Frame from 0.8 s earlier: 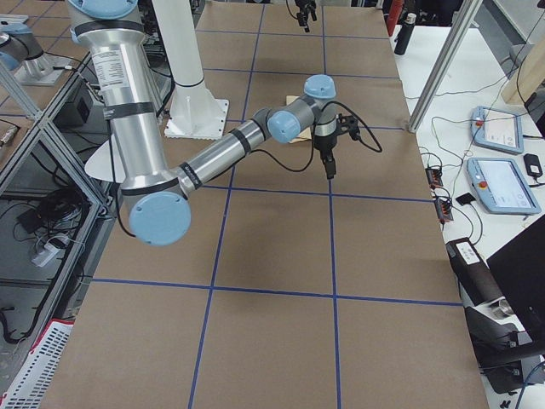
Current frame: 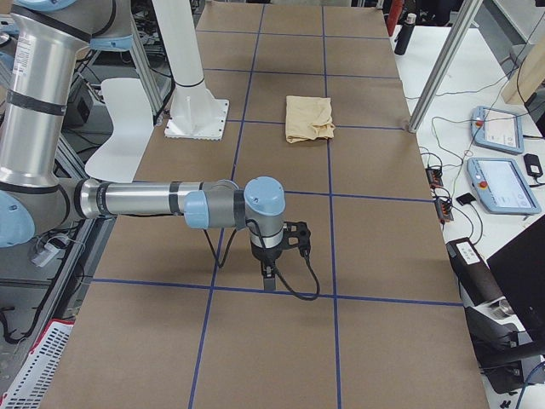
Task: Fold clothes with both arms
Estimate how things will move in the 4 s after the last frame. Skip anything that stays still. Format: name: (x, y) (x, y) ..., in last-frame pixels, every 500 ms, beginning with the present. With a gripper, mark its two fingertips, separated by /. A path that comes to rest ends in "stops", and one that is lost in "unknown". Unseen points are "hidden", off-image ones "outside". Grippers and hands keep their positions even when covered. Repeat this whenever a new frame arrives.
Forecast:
robot's right gripper: (269, 256)/(271, 284) (258, 265)/(260, 295) (258, 264)/(260, 294) (257, 265)/(259, 295) (256, 267)/(258, 297) stops

